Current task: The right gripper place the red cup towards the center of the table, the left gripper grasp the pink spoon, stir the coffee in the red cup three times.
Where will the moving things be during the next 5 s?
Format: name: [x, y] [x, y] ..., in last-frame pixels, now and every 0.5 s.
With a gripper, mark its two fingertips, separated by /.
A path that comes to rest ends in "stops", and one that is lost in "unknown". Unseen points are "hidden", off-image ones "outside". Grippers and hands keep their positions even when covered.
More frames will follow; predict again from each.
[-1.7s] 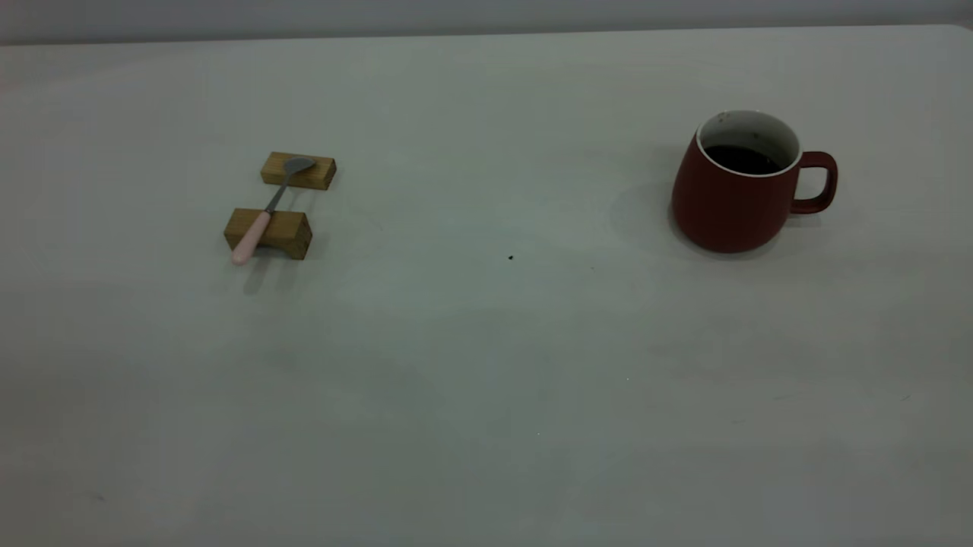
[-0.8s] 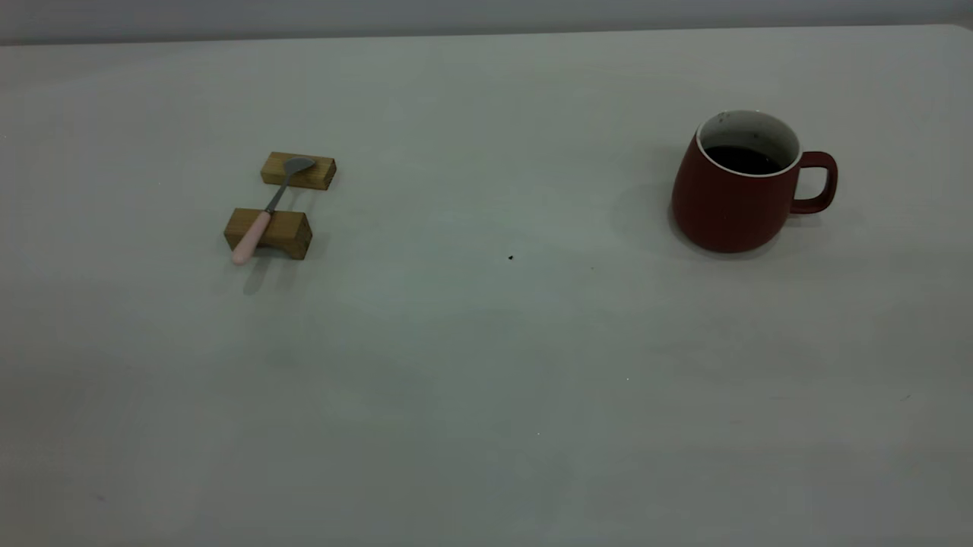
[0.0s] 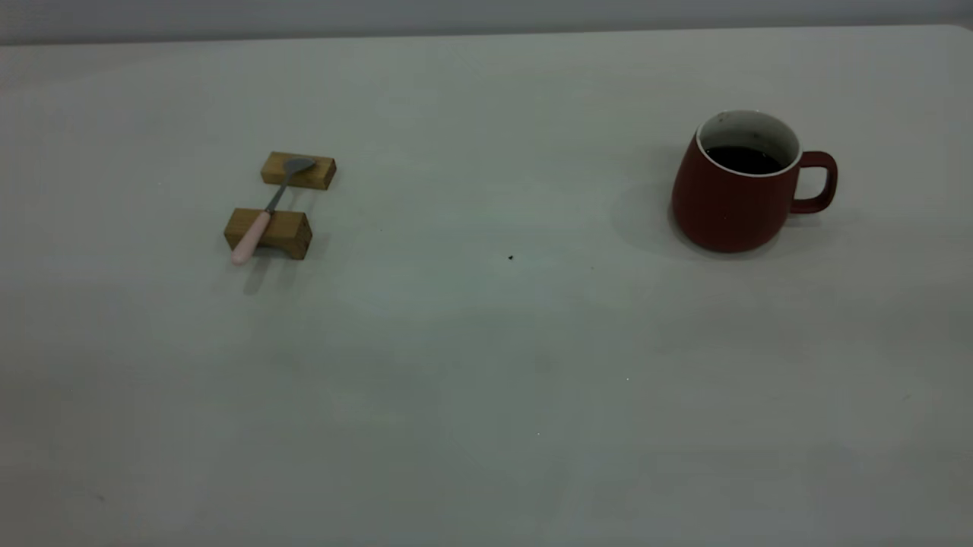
red cup: [745, 181] [745, 181] [745, 181] [745, 181] [745, 181] [745, 181] [691, 188] [607, 199] [532, 208] stops
robot's right gripper: outside outside outside [902, 180]/[937, 125] [850, 200]/[870, 149] [823, 201]/[836, 151] [763, 209]/[767, 165] [650, 228]/[661, 185] [571, 235]/[590, 193] [648, 81]/[696, 43] outside

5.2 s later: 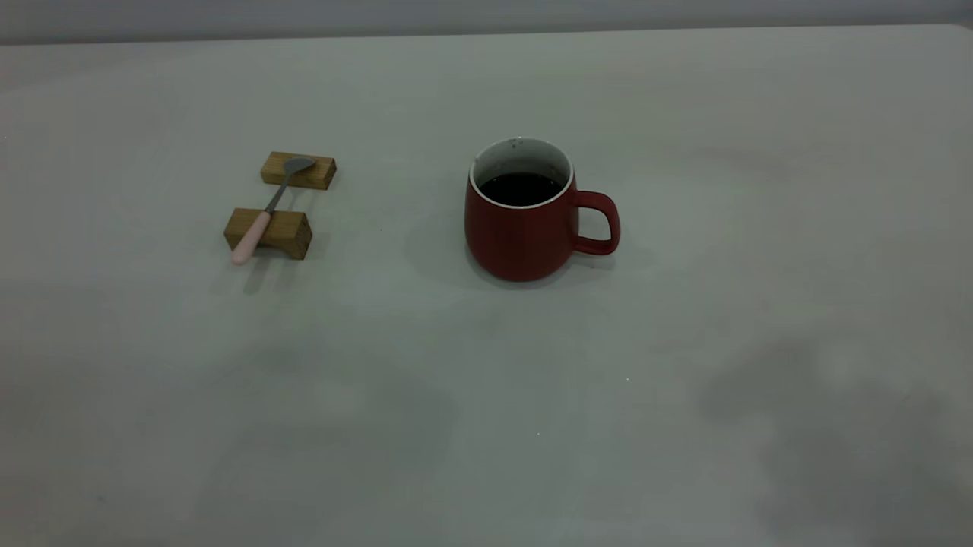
robot's left gripper: outside outside outside outside outside outside outside [65, 152]/[151, 148] [174, 239]/[245, 242] [204, 266]/[267, 270] [243, 271]/[261, 272]

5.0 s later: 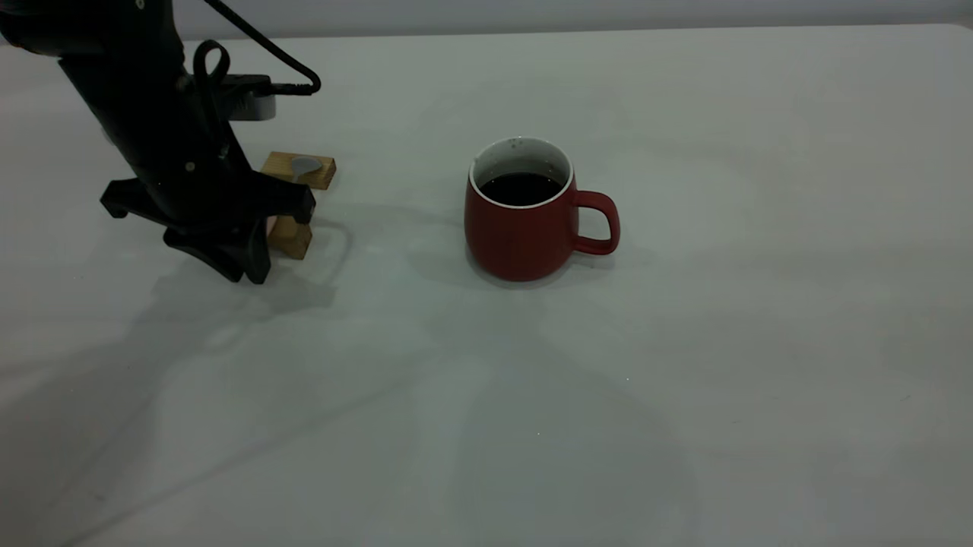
pink-handled spoon: [281, 210] [290, 66] [469, 2] [561, 16] [539, 72] [523, 128] [524, 161] [535, 161] [534, 167] [534, 174] [517, 168]
robot's left gripper: [244, 272]/[261, 273] [282, 113]/[303, 105] outside outside outside [574, 76]/[574, 63] [578, 79]/[578, 63] [557, 115]/[557, 101] [574, 100]/[573, 88] [574, 100]/[574, 86] [551, 121]/[553, 106]

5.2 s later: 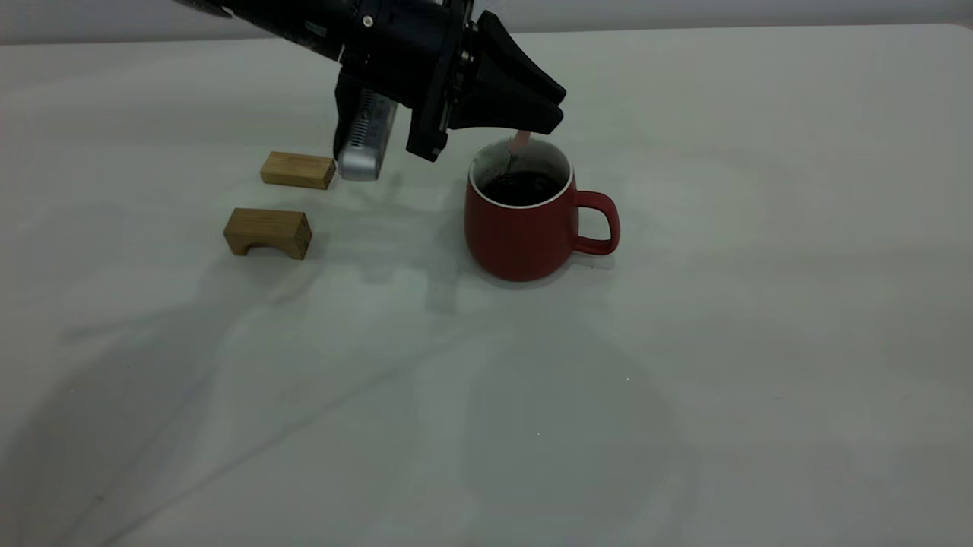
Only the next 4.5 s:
pink-handled spoon: [511, 166] [518, 182] [540, 177] [547, 178] stops
robot's left gripper: [557, 122]/[560, 106] [564, 129]/[567, 112] [530, 137]/[548, 93] [249, 16]/outside outside outside outside outside outside outside

